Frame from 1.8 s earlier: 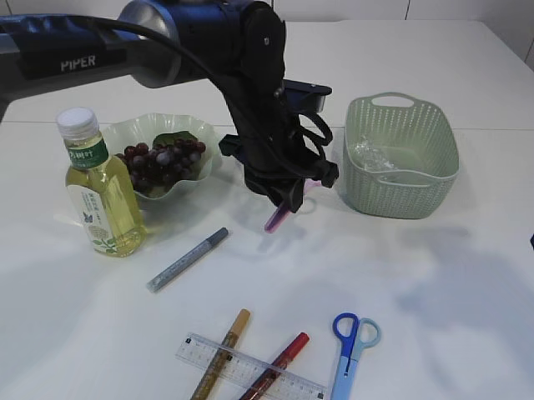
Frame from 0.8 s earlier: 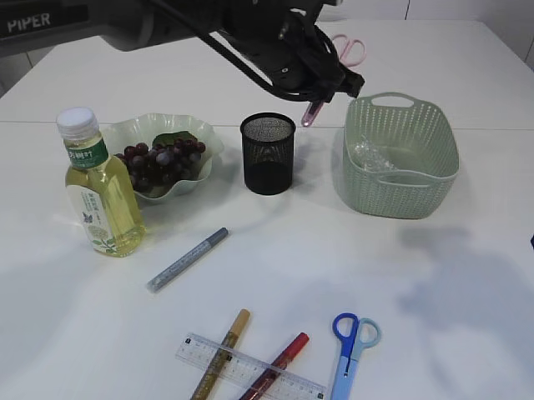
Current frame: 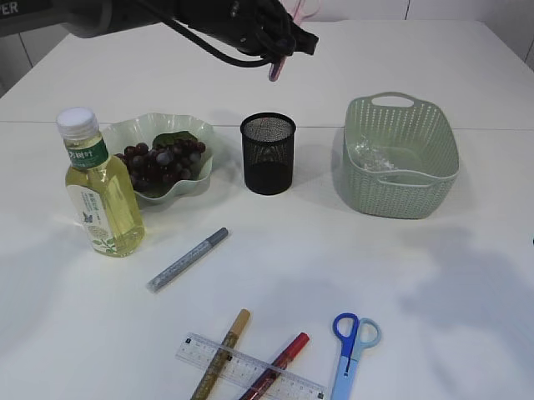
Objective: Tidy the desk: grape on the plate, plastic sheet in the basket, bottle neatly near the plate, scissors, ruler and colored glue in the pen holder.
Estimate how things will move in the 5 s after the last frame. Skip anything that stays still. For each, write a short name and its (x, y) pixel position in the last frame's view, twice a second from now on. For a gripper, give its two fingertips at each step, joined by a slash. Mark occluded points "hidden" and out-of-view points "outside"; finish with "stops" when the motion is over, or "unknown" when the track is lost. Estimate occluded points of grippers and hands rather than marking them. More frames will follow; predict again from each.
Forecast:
pink scissors: (291, 32) (292, 57) (285, 79) (281, 90) (280, 92) (279, 94) (278, 96) (278, 95) (272, 139) (270, 147) (270, 147)
robot's left gripper: (299, 48)/(308, 50) (302, 71)/(311, 73) (293, 95)/(301, 97) (290, 105)/(298, 107) (290, 105)/(298, 107) (290, 105)/(299, 107) (287, 110)/(296, 113) (288, 108)/(298, 111) (287, 108)/(299, 111) (283, 97)/(295, 100) (255, 74)/(271, 77)

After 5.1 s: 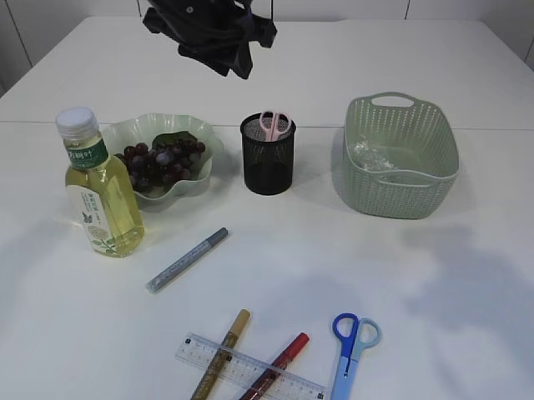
robot's left gripper: (248, 73)/(265, 75) (197, 21)/(221, 21) outside outside outside stops
robot's right gripper: outside outside outside (518, 288)/outside (454, 326)/(511, 339) (398, 373)/(457, 385) (370, 339)/(425, 360) (340, 349)/(393, 365) (344, 376)/(397, 388) (319, 354)/(369, 367) (326, 376)/(376, 386)

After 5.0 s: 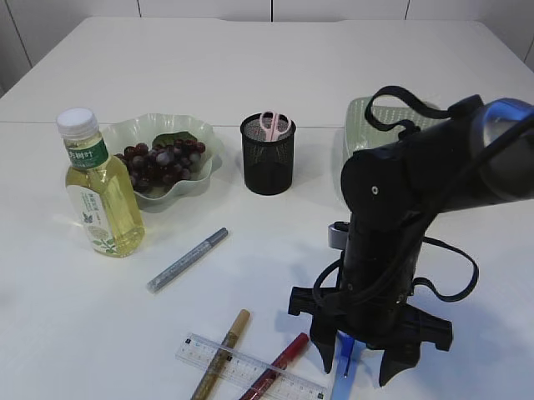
blue scissors: (350, 357) (350, 357) (350, 357) (350, 357) (350, 357) (350, 357) (352, 357) (355, 357) (355, 358) (365, 356) (367, 354)
robot's right gripper: (326, 376)/(376, 386) (322, 375)/(371, 385) (322, 373)/(371, 383) (325, 372)/(374, 381) (326, 373)/(374, 382) (326, 375)/(374, 383) (328, 375)/(371, 383) (340, 377)/(361, 379) (342, 379)/(361, 376) (354, 371)/(371, 364) (358, 376)/(375, 368)

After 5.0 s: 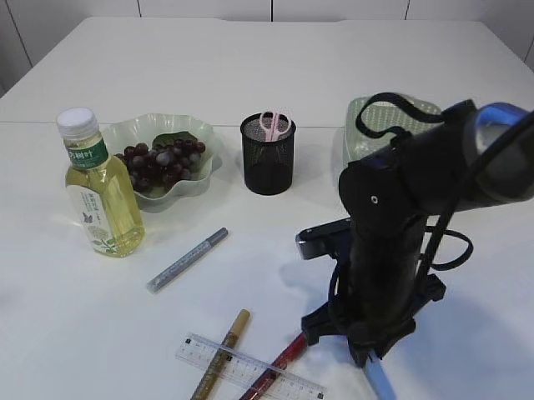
blue scissors: (367, 353) (349, 305) (325, 225) (299, 153) (300, 77) (278, 54) (265, 77) (265, 88) (267, 91) (267, 96) (269, 109)
robot's right gripper: (357, 373)/(374, 365) (338, 323)/(354, 315) (313, 236)/(329, 229) (282, 173)/(296, 165) (285, 92)/(300, 85) (262, 60)/(276, 53) (250, 83)/(263, 77) (253, 92)/(265, 87) (253, 98)/(265, 92) (255, 103)/(267, 98) (257, 108)/(272, 103)

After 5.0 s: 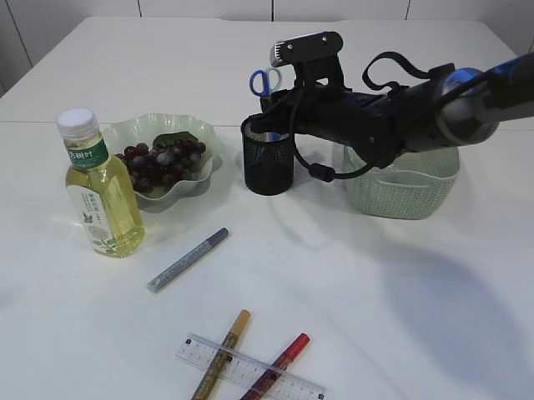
blue scissors: (269, 109) (264, 148) hidden hidden hidden hidden hidden hidden hidden hidden hidden
robot's right gripper: (257, 108)/(272, 103) (255, 98)/(273, 92) (276, 80)/(297, 74) (289, 139)/(312, 133) (238, 189)/(274, 166) (223, 282)/(258, 248) (216, 343)/(249, 301) (218, 397)/(250, 346) outside/(243, 358) (196, 387)/(227, 338) (209, 390)/(235, 342)

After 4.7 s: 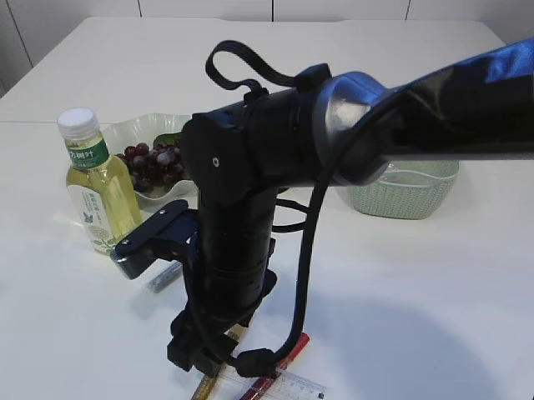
clear plastic ruler: (251, 372) (251, 372) (251, 372) (251, 372) (251, 372) (250, 368) (247, 362) (244, 355) (233, 334) (237, 295) (258, 224)
robot's right gripper: (199, 381)/(227, 333) (212, 391)/(237, 343) (214, 395)/(239, 347) outside/(241, 354) outside/(242, 358) (225, 395)/(239, 369) (231, 398)/(244, 372) (217, 378)/(231, 353) (203, 367)/(219, 342) (182, 298)/(202, 273) (220, 259)/(239, 233)

